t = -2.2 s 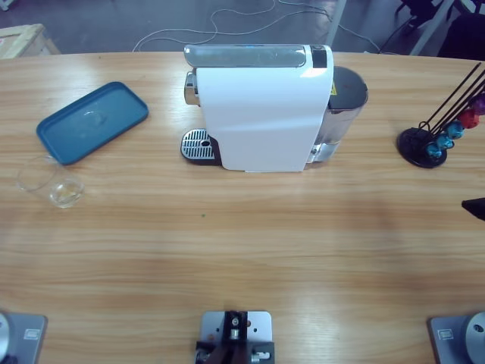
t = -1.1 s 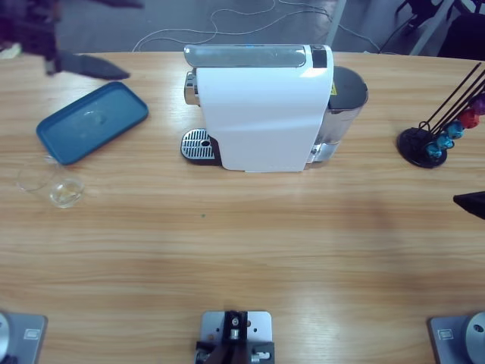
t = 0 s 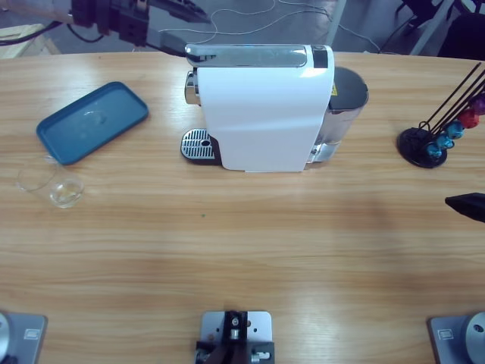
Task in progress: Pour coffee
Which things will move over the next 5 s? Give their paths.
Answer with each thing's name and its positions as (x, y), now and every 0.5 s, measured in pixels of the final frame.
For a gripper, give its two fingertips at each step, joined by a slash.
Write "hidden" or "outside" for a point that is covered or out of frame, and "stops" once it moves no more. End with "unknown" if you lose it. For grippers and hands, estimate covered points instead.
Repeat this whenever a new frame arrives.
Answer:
chrome coffee machine lid: (246, 55) (273, 40) (299, 24) (305, 21) stops
blue coffee capsule: hidden hidden hidden hidden hidden hidden hidden hidden (430, 59) (211, 13) (222, 21)
left gripper: (199, 58)/(211, 20) outside outside (113, 135)/(77, 94) (79, 162)/(35, 111) (80, 159)/(35, 109) (82, 163)/(37, 115) (84, 167)/(39, 120) (85, 167)/(40, 121) (78, 169)/(35, 125) (84, 179)/(41, 136)
right gripper: (445, 200)/(483, 170) outside outside outside outside outside outside outside (415, 79)/(441, 52) (214, 33)/(217, 6) (222, 38)/(224, 15)

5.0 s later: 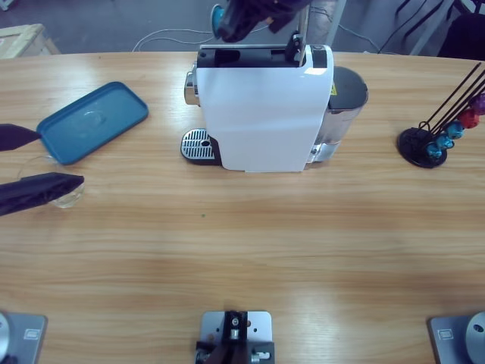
chrome coffee machine lid: (305, 21) (305, 21) (305, 21) (305, 21) (305, 21) (290, 21) (268, 33) (244, 49) (245, 54) stops
blue coffee capsule: (222, 21) (219, 42) hidden hidden hidden hidden hidden hidden hidden hidden hidden
left gripper: (84, 179)/(41, 136) (85, 179)/(42, 136) (85, 181)/(43, 138) (86, 181)/(43, 139) (85, 179)/(43, 138) (84, 178)/(42, 137) (69, 170)/(29, 129) (51, 159)/(12, 118) (50, 158)/(12, 117) (41, 161)/(5, 123) (48, 169)/(4, 143)
right gripper: (222, 38)/(224, 15) (217, 56)/(220, 35) (217, 65)/(226, 31) (246, 56)/(256, 20) outside outside outside (186, 36)/(179, 23) (201, 51)/(195, 37) (223, 38)/(220, 23) (291, 61)/(320, 32)

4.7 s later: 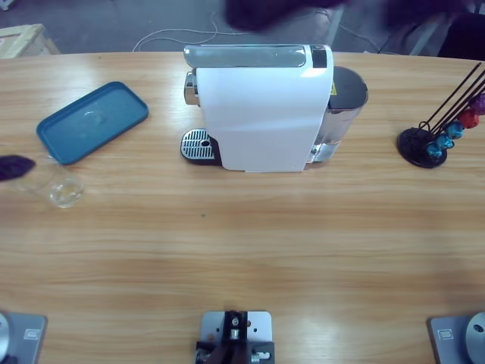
clear glass cup: (51, 182) (51, 182) (48, 172) (46, 165) (46, 165) (46, 165) (46, 165) (56, 163) (111, 127) (163, 129) (187, 131)
left gripper: (36, 163)/(0, 127) (56, 172)/(6, 154) (56, 178)/(14, 165) (34, 165)/(7, 153) (41, 156)/(2, 147) (56, 154)/(4, 144) (66, 151)/(16, 138) (74, 154)/(38, 141) (129, 136)/(102, 93) (178, 139)/(161, 97) (202, 141)/(188, 97)
right gripper: (231, 27)/(229, 11) (331, 84)/(382, 47) (370, 110)/(442, 65) (368, 115)/(440, 70) (366, 122)/(438, 77) (362, 128)/(434, 83) (354, 131)/(427, 86) (349, 133)/(422, 88) outside outside outside

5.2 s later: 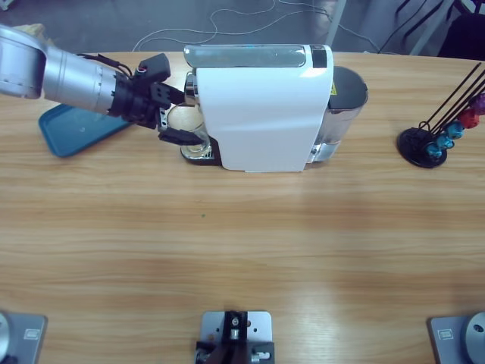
left gripper: (205, 142)/(189, 96) (157, 133)/(142, 85) (95, 134)/(60, 101) (99, 130)/(58, 100) (103, 136)/(64, 106) (107, 138)/(67, 108) (110, 139)/(71, 109) stops
right gripper: outside outside outside (318, 26)/(321, 22) (316, 34)/(319, 30) (315, 40)/(318, 36) (315, 45)/(318, 41) (312, 38)/(334, 34) (309, 23)/(361, 20) (309, 24)/(372, 19) (326, 48)/(387, 39)

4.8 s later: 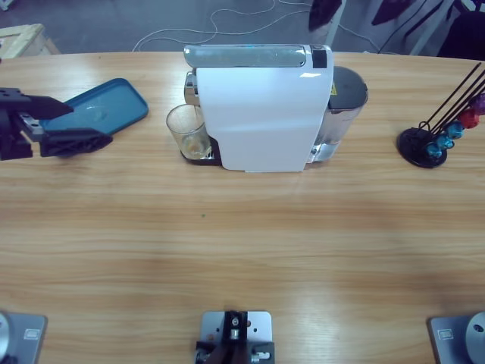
left gripper: (114, 139)/(74, 110) (112, 140)/(74, 109) (110, 141)/(73, 108) (102, 139)/(66, 105) (102, 144)/(67, 109) (102, 147)/(67, 112) (100, 147)/(65, 111) (99, 146)/(65, 111) (115, 146)/(84, 105) (141, 141)/(117, 98) (180, 131)/(164, 89)
right gripper: (310, 30)/(372, 24) (350, 75)/(409, 60) (391, 120)/(445, 96) (412, 149)/(464, 121) (412, 148)/(464, 119) (413, 147)/(466, 118) (419, 147)/(470, 119) (427, 151)/(476, 123) (421, 155)/(471, 127) (408, 160)/(459, 132) (388, 171)/(436, 141)

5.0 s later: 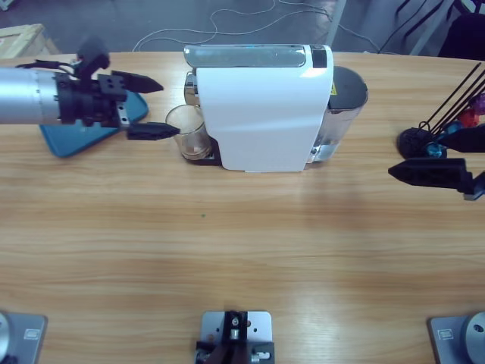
clear glass cup: (189, 132) (189, 132) (189, 132) (188, 129) (166, 117) (128, 107) (90, 97) (85, 99) stops
left gripper: (180, 131)/(164, 89) (196, 141)/(181, 102) (199, 147)/(182, 108) (201, 138)/(186, 106) (185, 123)/(168, 92) (146, 106)/(124, 85) (106, 89)/(79, 79) (81, 81)/(55, 71) (48, 69)/(24, 55) (30, 78)/(0, 58) (54, 158)/(20, 126)
right gripper: (388, 171)/(436, 141) (377, 174)/(421, 144) (375, 177)/(418, 146) (373, 178)/(417, 147) (378, 174)/(423, 144) (399, 178)/(444, 147) (420, 183)/(466, 150) (427, 180)/(469, 149) (442, 177)/(478, 146) (455, 174)/(483, 144) outside

